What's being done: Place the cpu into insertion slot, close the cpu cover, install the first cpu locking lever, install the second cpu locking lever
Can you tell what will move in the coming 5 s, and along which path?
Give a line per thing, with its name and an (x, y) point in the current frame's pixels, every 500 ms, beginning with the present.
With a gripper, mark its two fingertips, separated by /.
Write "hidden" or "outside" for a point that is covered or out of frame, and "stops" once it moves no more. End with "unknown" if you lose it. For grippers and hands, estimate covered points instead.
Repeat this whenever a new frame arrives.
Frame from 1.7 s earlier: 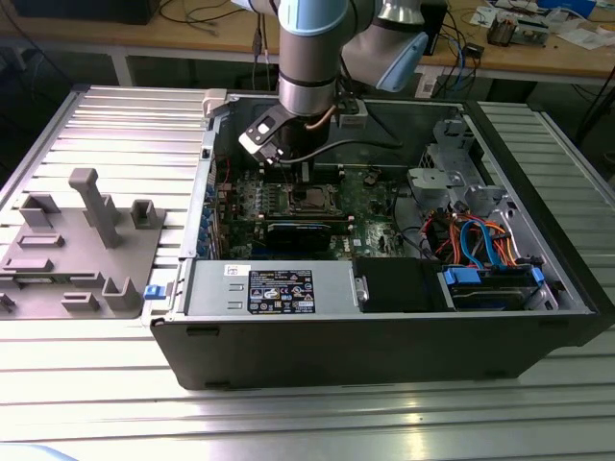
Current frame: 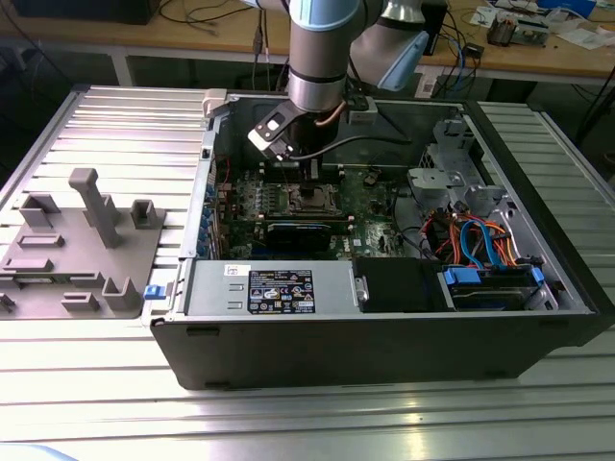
gripper: (307, 196)/(307, 195) (310, 196)/(310, 195) (310, 196)/(310, 196) (311, 196)/(311, 196) (311, 195)/(311, 194) (312, 186)/(312, 186) (312, 183)/(312, 183) stops

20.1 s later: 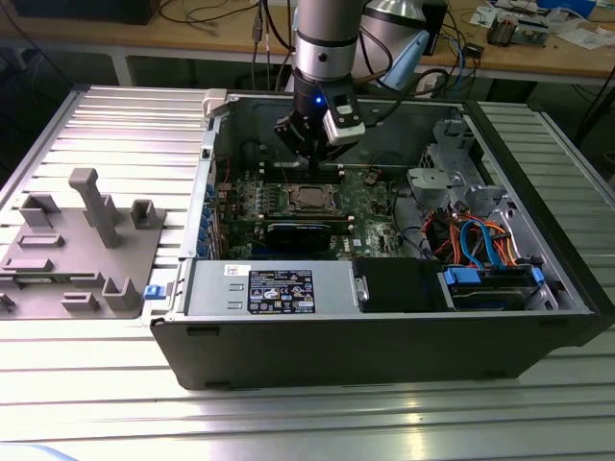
gripper: (313, 176)/(313, 176) (313, 175)/(313, 175) (313, 175)/(313, 175) (313, 175)/(313, 175) (313, 175)/(313, 175) (313, 175)/(312, 175) (304, 175)/(304, 175) (295, 175)/(295, 175) (283, 175)/(283, 175) (279, 175)/(279, 175) (273, 174)/(273, 174)

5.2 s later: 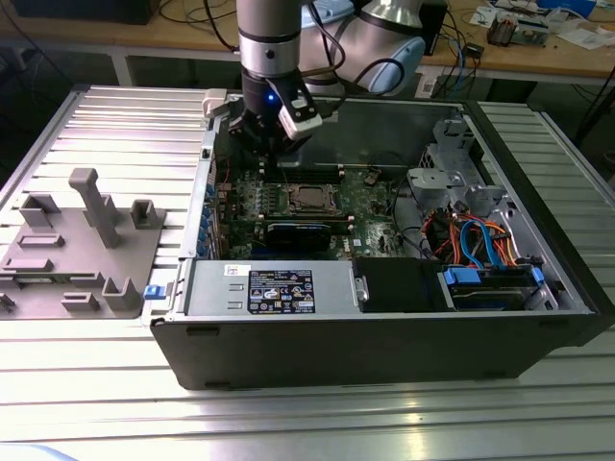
gripper: (273, 174)/(273, 174) (273, 171)/(272, 171) (272, 168)/(272, 168) (272, 166)/(271, 166) (272, 164)/(272, 164) (276, 164)/(276, 164) (277, 164)/(276, 164) (277, 164)/(276, 164) (277, 164)/(277, 164) (282, 164)/(282, 164) (286, 164)/(286, 164)

